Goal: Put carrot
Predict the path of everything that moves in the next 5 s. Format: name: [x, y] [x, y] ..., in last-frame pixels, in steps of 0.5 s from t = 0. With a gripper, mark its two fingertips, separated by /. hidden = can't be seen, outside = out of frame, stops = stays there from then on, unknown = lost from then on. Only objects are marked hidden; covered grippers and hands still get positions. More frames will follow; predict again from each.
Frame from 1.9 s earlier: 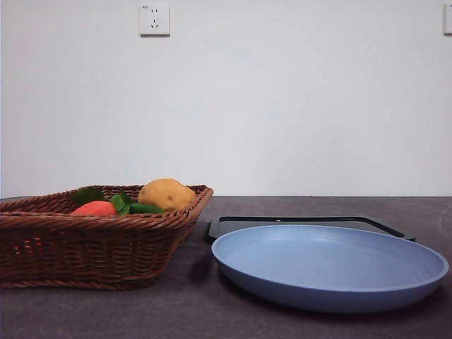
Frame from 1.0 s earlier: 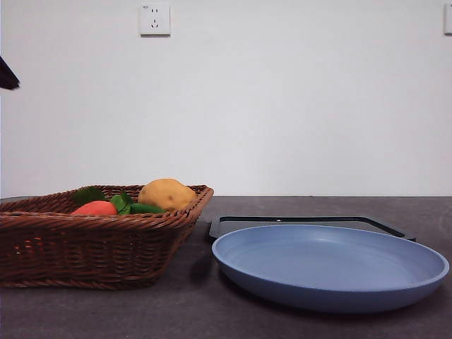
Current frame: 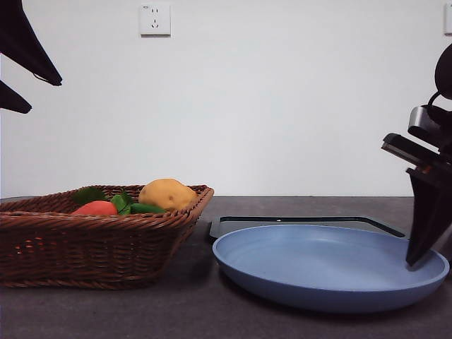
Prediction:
blue plate: [330, 267] [341, 255] [342, 200] [343, 189] [343, 189] [343, 189] [343, 190] [340, 191] [324, 195] [308, 211] [299, 220]
carrot with green leaves: [86, 214] [86, 214] [86, 214] [86, 215] [98, 207] [205, 78] [292, 102] [303, 168] [323, 182] [311, 201] [304, 211]
left gripper: [61, 83]/[31, 109] [85, 95]/[48, 125] [109, 181]/[69, 185] [112, 221]/[79, 219] [115, 216]/[87, 210] [226, 70]/[192, 75] [320, 104]/[288, 102] [327, 137]/[295, 139] [316, 21]/[285, 45] [314, 12]/[283, 31] [296, 3]/[265, 16]
right gripper: [410, 265]/[435, 275] [426, 248]/[435, 259] [426, 197]/[435, 208] [426, 187]/[435, 198] [426, 187]/[435, 198] [426, 187]/[435, 198] [426, 187]/[435, 199] [423, 187]/[431, 197] [403, 183]/[411, 191] [378, 188]/[401, 200] [392, 132]/[406, 136]

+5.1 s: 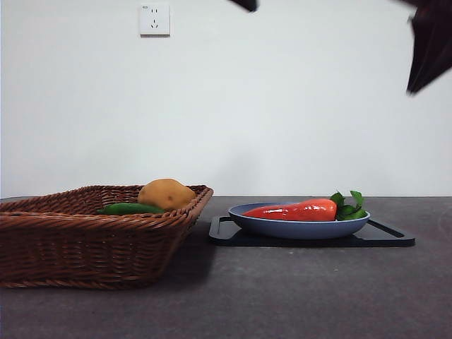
right gripper: [409, 94]/[414, 93] outside [415, 14]/[418, 19] [437, 36]/[439, 41] [442, 41]/[445, 47] stops

